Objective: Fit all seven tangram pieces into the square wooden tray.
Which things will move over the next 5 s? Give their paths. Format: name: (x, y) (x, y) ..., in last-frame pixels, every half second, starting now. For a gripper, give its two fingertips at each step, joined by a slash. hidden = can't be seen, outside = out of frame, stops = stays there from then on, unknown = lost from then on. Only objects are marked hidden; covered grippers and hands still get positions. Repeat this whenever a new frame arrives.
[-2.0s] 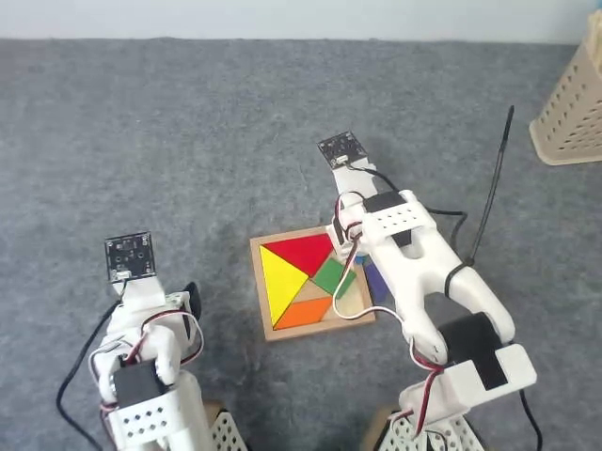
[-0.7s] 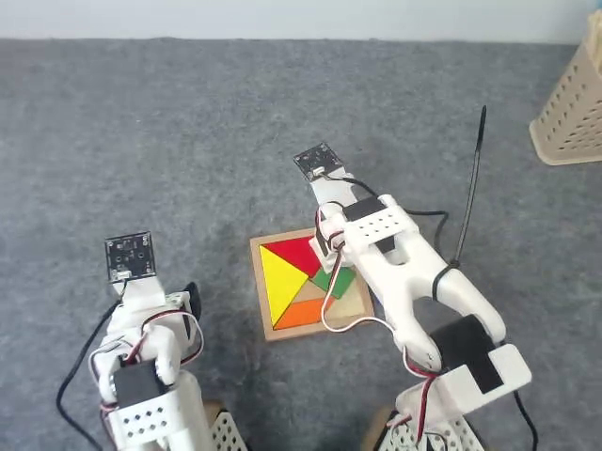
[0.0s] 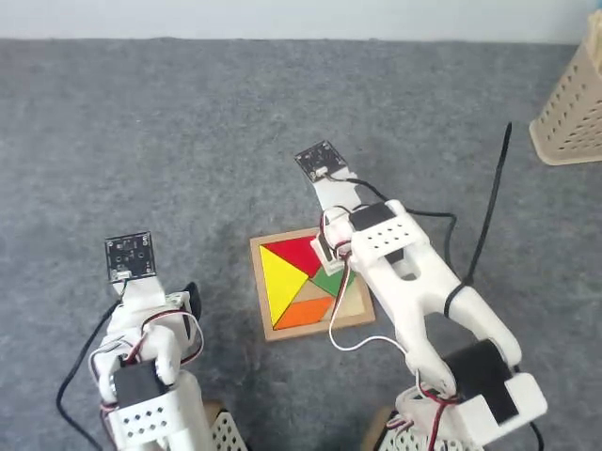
right gripper: (340, 251)/(349, 246) (339, 249)/(348, 244) (339, 249)/(348, 244) (340, 248)/(349, 243) (344, 239)/(354, 235) (341, 229)/(350, 226) (331, 219)/(340, 217) (333, 228)/(342, 225) (337, 235)/(346, 231) (333, 246)/(342, 241) (329, 256)/(338, 251)

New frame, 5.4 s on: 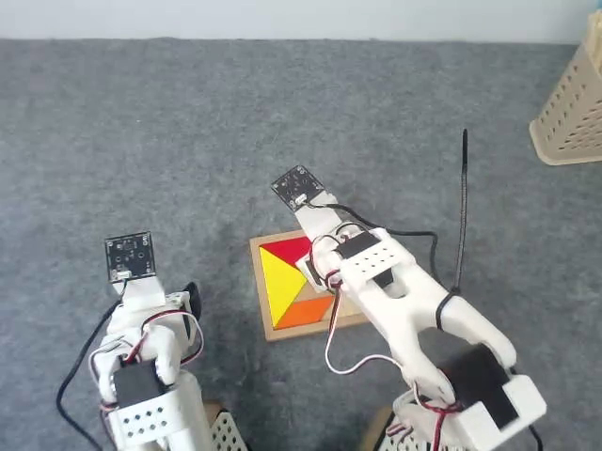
purple triangle piece: hidden hidden (380, 278) (389, 274) (401, 268) (410, 265) (412, 267) (413, 270) hidden hidden hidden
right gripper: (326, 265)/(335, 259) (348, 262)/(358, 258) (370, 259)/(381, 256) (380, 258)/(398, 254) (387, 256)/(412, 252) (394, 257)/(424, 251) (398, 262)/(425, 257) (401, 267)/(426, 263) (394, 269)/(417, 265) (379, 267)/(403, 263) (365, 267)/(389, 263)

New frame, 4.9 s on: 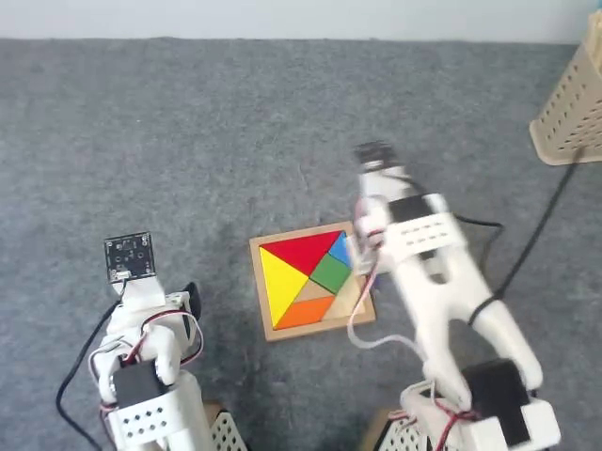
purple triangle piece: hidden hidden hidden (342, 277) (321, 280) (320, 281) (318, 280) (319, 281) (328, 283) (347, 283) (352, 286)
right gripper: (368, 266)/(391, 262) (356, 269)/(380, 266) (345, 273)/(368, 269) (331, 276)/(353, 273) (311, 280)/(334, 278) (309, 280)/(332, 279) (308, 278)/(331, 278) (309, 279)/(331, 279) (316, 280)/(339, 280) (332, 277)/(355, 277) (337, 277)/(360, 278)

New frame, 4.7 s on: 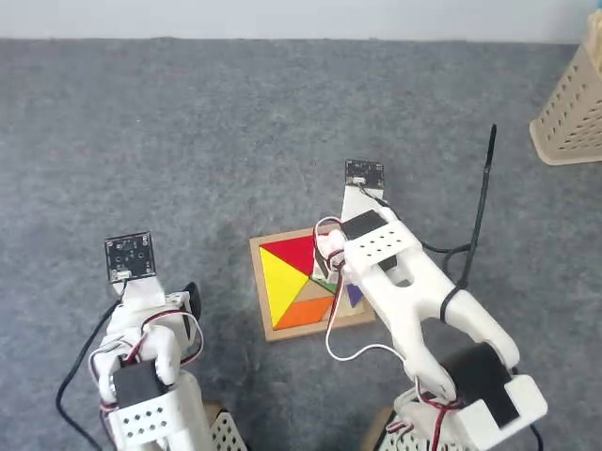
purple triangle piece: (355, 283) (351, 287) hidden (343, 280) (341, 283) (340, 285) (340, 285) (340, 286) (340, 287) (342, 291) (344, 296)
right gripper: (338, 275)/(361, 276) (337, 278)/(360, 277) (339, 278)/(361, 269) (343, 277)/(363, 266) (349, 278)/(365, 269) (355, 280)/(367, 272) stops

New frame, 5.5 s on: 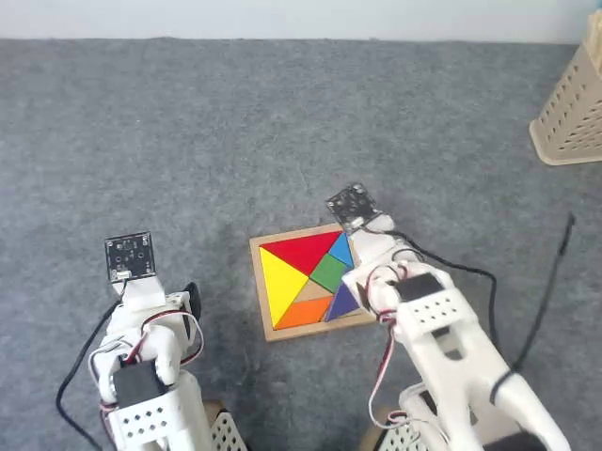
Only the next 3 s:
right gripper: (354, 283)/(363, 277) (340, 298)/(348, 292) (342, 290)/(350, 285) (344, 283)/(351, 278) (367, 257)/(374, 254) (385, 234)/(392, 232) (404, 266)/(412, 263)

